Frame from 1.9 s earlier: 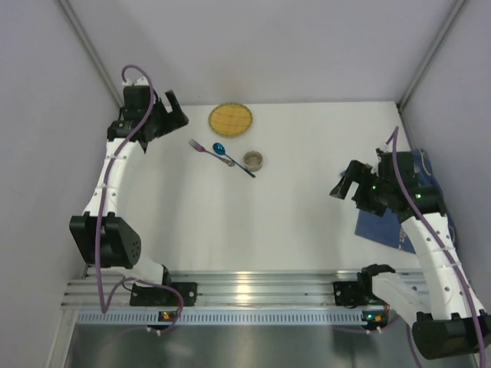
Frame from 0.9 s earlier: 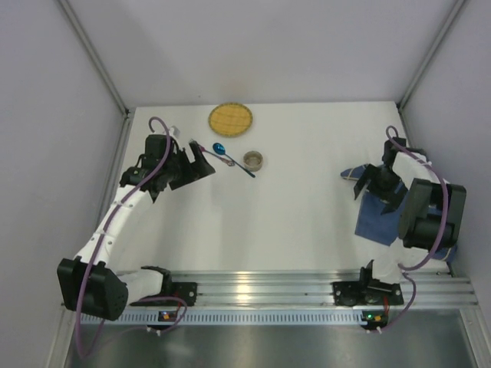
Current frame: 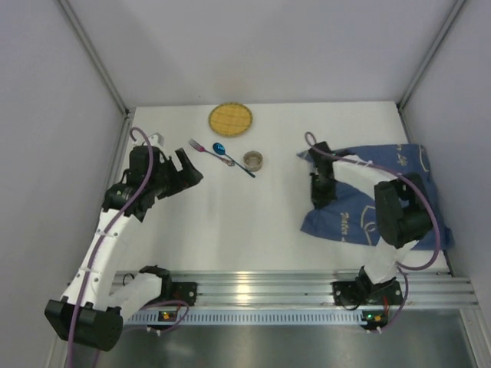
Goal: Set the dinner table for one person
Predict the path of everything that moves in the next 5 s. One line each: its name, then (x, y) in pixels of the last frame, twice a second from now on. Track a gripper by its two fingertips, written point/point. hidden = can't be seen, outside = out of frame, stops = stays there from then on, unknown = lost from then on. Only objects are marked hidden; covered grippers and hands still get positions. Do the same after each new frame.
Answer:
blue cloth placemat: (376, 197) (309, 204) (290, 218) (282, 224) (278, 228) (273, 226) (258, 221) stops
small beige cup: (253, 160) (251, 159) (251, 159) (251, 159) (251, 159) (250, 159) (249, 157) (249, 156) (249, 156) (245, 153) (261, 146)
robot's left gripper: (178, 186)/(201, 176) (171, 189)/(194, 178) (166, 195)/(190, 183) (176, 204)/(199, 194) (198, 207)/(220, 198) (211, 191)/(211, 191) (180, 176)/(192, 174) (184, 154)/(207, 149) (229, 150)/(246, 148) (237, 154)/(237, 154) (245, 139)/(245, 139)
robot's right gripper: (318, 208)/(318, 208) (254, 209)/(255, 209) (222, 232)/(223, 232) (245, 229)/(271, 223) (283, 226)/(309, 224) (295, 225)/(321, 226) (297, 226)/(322, 226) (293, 214)/(318, 215) (298, 209)/(324, 211) (306, 214)/(332, 217) (293, 164)/(318, 168)

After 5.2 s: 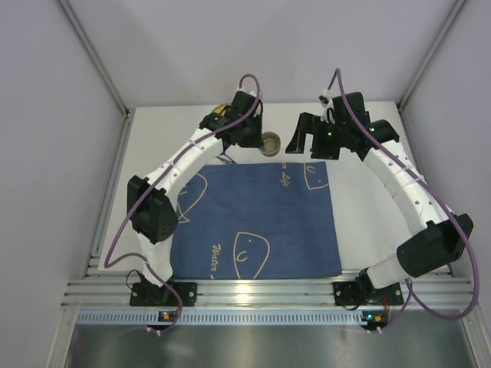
small beige cup: (269, 143) (288, 172) (286, 180) (292, 188) (297, 187) (299, 179) (301, 168) stops
robot's left gripper: (260, 144)/(260, 144) (275, 174)/(276, 174) (275, 179)/(275, 179) (281, 185)/(282, 185) (287, 186)/(292, 187) (262, 175)/(292, 181) (215, 175)/(247, 175) (195, 155)/(223, 150) (219, 140)/(241, 135) (220, 154)/(240, 149) (220, 158)/(236, 154)
robot's right gripper: (287, 151)/(311, 155) (300, 171)/(307, 172) (307, 170)/(320, 172) (302, 178)/(314, 181) (305, 194)/(306, 195) (306, 183)/(307, 183) (306, 171)/(307, 172) (302, 173)/(319, 177) (315, 154)/(337, 160) (329, 186)/(351, 192) (331, 187)/(353, 194)

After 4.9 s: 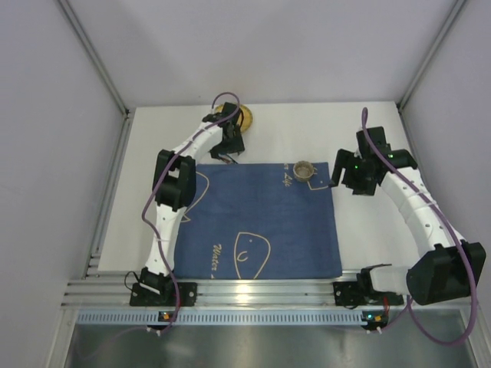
blue metallic spoon: (232, 160) (224, 157) (211, 155) (214, 154) (214, 154) (214, 154) (214, 154) (213, 150) (208, 121) (269, 190) (298, 227)
iridescent purple fork: (211, 153) (215, 150) (203, 144) stops
robot's left gripper: (219, 158)/(237, 154) (223, 152)/(223, 152) (208, 148)/(208, 148) (203, 120)/(203, 120) (206, 139)/(215, 137) (206, 143)/(213, 141) (210, 143)/(211, 143) (211, 142)/(211, 142) (203, 106)/(203, 106) (273, 184)/(273, 184) (302, 216)/(302, 216)
robot's right gripper: (331, 185)/(353, 192) (332, 191)/(353, 197) (330, 193)/(351, 198) (328, 193)/(350, 198) (329, 198)/(350, 204) (331, 202)/(353, 209) (333, 204)/(355, 211) (333, 204)/(355, 211) (331, 206)/(358, 213) (328, 210)/(354, 217) (326, 216)/(351, 222)

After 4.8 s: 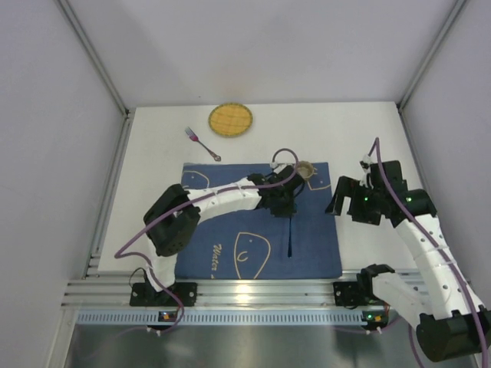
blue metallic spoon: (291, 226) (306, 228) (305, 234) stops
iridescent purple fork: (203, 144) (203, 144) (203, 144) (203, 144) (203, 144) (203, 144) (201, 143) (193, 139) (190, 184) (196, 217) (197, 227)
robot's left gripper: (291, 215)/(291, 215) (307, 217)/(308, 217) (284, 207)/(304, 205) (193, 132)/(207, 123) (196, 142)/(208, 134) (199, 143)/(201, 141) (199, 142)/(199, 142) (192, 113)/(192, 113) (191, 199)/(191, 199) (197, 210)/(197, 210) (199, 226)/(199, 226)
robot's right gripper: (327, 211)/(353, 218) (324, 219)/(350, 223) (325, 219)/(351, 222) (323, 211)/(350, 215) (318, 200)/(345, 204) (317, 199)/(343, 202) (317, 197)/(344, 201) (318, 207)/(344, 211) (317, 214)/(342, 217) (320, 230)/(344, 233) (321, 234)/(345, 238)

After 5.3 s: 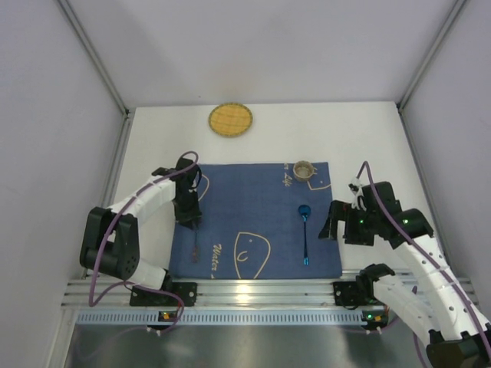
yellow woven plate: (230, 120) (230, 120) (230, 120) (230, 120) (230, 119) (230, 118) (235, 119) (239, 142) (244, 195) (245, 225) (247, 223)
robot's left gripper: (193, 228)/(198, 227) (193, 197)/(205, 195) (220, 159)/(228, 154) (216, 143)/(222, 136) (212, 134)/(215, 127) (217, 127)/(217, 126) (222, 129)/(222, 128) (221, 130)/(221, 130) (223, 208)/(223, 208) (225, 225)/(226, 225) (232, 222)/(232, 222)
robot's right gripper: (320, 236)/(345, 240) (318, 234)/(343, 238) (321, 217)/(348, 220) (326, 212)/(354, 216) (322, 205)/(350, 209) (321, 202)/(349, 207) (322, 203)/(350, 208) (321, 212)/(347, 218) (322, 225)/(346, 231) (324, 240)/(348, 245) (325, 246)/(349, 251)

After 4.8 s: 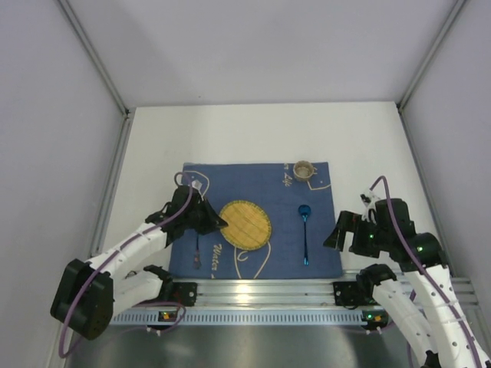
robot's left gripper: (225, 225)/(226, 225) (225, 225)/(230, 222) (211, 229)/(222, 224) (208, 189)/(223, 185) (155, 183)/(175, 179) (164, 174)/(176, 173) (171, 178)/(183, 177) (164, 182)/(187, 180) stops
robot's right gripper: (325, 243)/(349, 248) (325, 247)/(349, 252) (325, 247)/(349, 252) (323, 243)/(347, 248) (322, 237)/(346, 243) (316, 217)/(341, 223) (307, 199)/(331, 205) (306, 200)/(329, 204) (309, 194)/(332, 195) (324, 175)/(353, 166) (331, 191)/(357, 186)

